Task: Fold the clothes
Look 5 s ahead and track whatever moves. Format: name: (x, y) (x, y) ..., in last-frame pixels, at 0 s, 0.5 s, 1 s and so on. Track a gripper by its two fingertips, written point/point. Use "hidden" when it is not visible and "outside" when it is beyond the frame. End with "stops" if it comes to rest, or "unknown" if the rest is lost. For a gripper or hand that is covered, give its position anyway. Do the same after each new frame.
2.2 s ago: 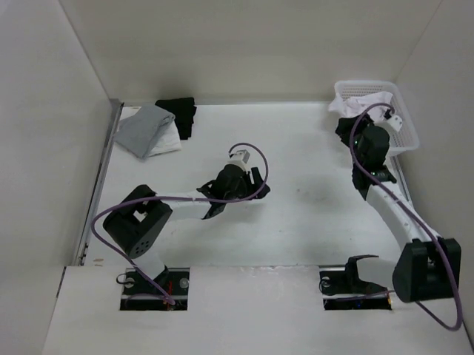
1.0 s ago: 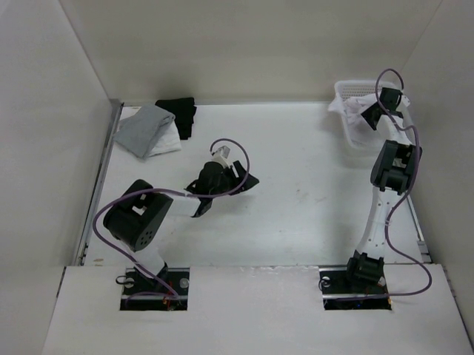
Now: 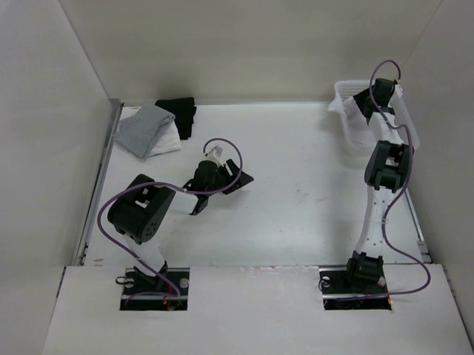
white tank top: (364, 120) (361, 105) (357, 89) (332, 119) (270, 176) (225, 190) (226, 181) (229, 175) (236, 175) (240, 174) (242, 173)
robot's left gripper: (243, 183)/(253, 178) (242, 182)/(251, 177) (242, 179)/(250, 174) (219, 156)/(227, 151) (203, 159)/(212, 153) (202, 174)/(211, 169) (190, 179)/(194, 176) (163, 190)/(172, 182) (167, 197)/(173, 192) (186, 196)/(193, 192) (195, 203)/(199, 201)
robot's right gripper: (356, 97)/(360, 103) (354, 108)/(354, 108) (384, 54)/(384, 54) (365, 24)/(365, 24) (277, 33)/(277, 33) (268, 70)/(274, 74) (247, 158)/(248, 158) (256, 205)/(265, 205) (271, 191)/(271, 191) (281, 183)/(281, 183) (278, 184)/(278, 184)

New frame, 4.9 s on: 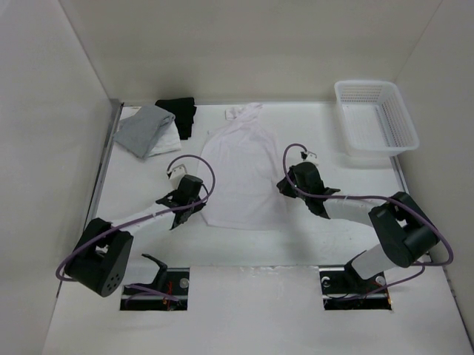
white tank top: (243, 173) (241, 174) (239, 175) (236, 176) (235, 177) (234, 177) (234, 177) (235, 177) (235, 177) (236, 176) (239, 170)
robot's left gripper: (196, 202)/(198, 202) (185, 194)/(191, 191) (176, 209)/(186, 205) (188, 214)/(190, 213) (176, 209)/(186, 203) (174, 228)/(182, 223) (177, 229)/(183, 225) (179, 228)/(182, 226) (186, 215)/(188, 213) (195, 209)/(197, 208) (195, 207)/(197, 206)
robot's right gripper: (278, 184)/(278, 184) (276, 187)/(276, 187) (273, 189)/(278, 190) (269, 194)/(276, 196) (269, 195)/(276, 196) (275, 195)/(276, 195) (274, 193)/(279, 194) (277, 190)/(285, 192) (282, 213)/(290, 214) (277, 224)/(282, 225) (278, 228)/(278, 228)

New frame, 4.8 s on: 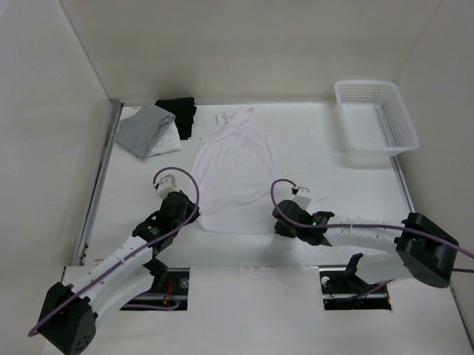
white tank top: (236, 176) (244, 159) (252, 141) (256, 156) (256, 114) (247, 85) (243, 141) (242, 176) (243, 166) (245, 157) (247, 151)
robot's left gripper: (195, 207)/(197, 206) (190, 184)/(192, 183) (123, 100)/(124, 99) (160, 83)/(162, 81) (176, 67)/(178, 65) (162, 69)/(164, 67) (178, 187)/(179, 187) (182, 181)/(184, 179) (192, 116)/(199, 111) (193, 170)/(202, 165) (192, 178)/(199, 171)
robot's right gripper: (276, 227)/(279, 228) (284, 207)/(284, 207) (378, 83)/(378, 83) (346, 53)/(346, 53) (315, 35)/(315, 35) (329, 61)/(329, 61) (299, 202)/(299, 202) (297, 188)/(297, 188) (293, 108)/(298, 111) (289, 158)/(289, 158) (291, 184)/(296, 187)

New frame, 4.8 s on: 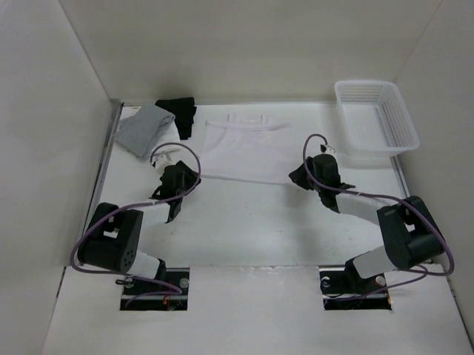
white tank top: (247, 151) (247, 151) (246, 151) (245, 152) (246, 159) (246, 166) (244, 172) (242, 178) (242, 186) (243, 192) (244, 192)
robot's left gripper: (188, 180)/(197, 173) (195, 174)/(199, 170) (198, 174)/(199, 173) (199, 175)/(201, 173) (200, 171)/(201, 170) (185, 159)/(187, 159) (187, 157)/(190, 156) (191, 140)/(193, 139) (187, 179)/(189, 178) (185, 201)/(191, 198) (196, 189)/(202, 186)
robot's right gripper: (290, 174)/(292, 175) (291, 182)/(296, 186) (288, 180)/(293, 184) (285, 181)/(287, 182) (290, 181)/(290, 181) (313, 166)/(313, 166) (301, 163)/(301, 163) (292, 141)/(292, 141) (293, 186)/(293, 186) (292, 195)/(298, 198) (285, 187)/(286, 188)

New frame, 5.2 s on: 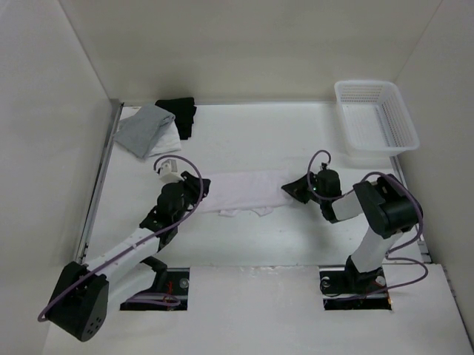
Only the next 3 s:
white tank top: (244, 192) (264, 190) (257, 191) (252, 191) stops
robot's left gripper: (203, 182)/(208, 180) (219, 181)/(225, 179) (215, 173)/(220, 171) (202, 173)/(207, 170) (211, 181)/(217, 178) (194, 192)/(202, 188) (201, 188)/(209, 183)
robot's right gripper: (283, 187)/(283, 187) (302, 174)/(302, 174) (263, 166)/(263, 166) (227, 183)/(232, 183) (263, 196)/(263, 196) (312, 174)/(322, 180) (308, 180)/(320, 187)

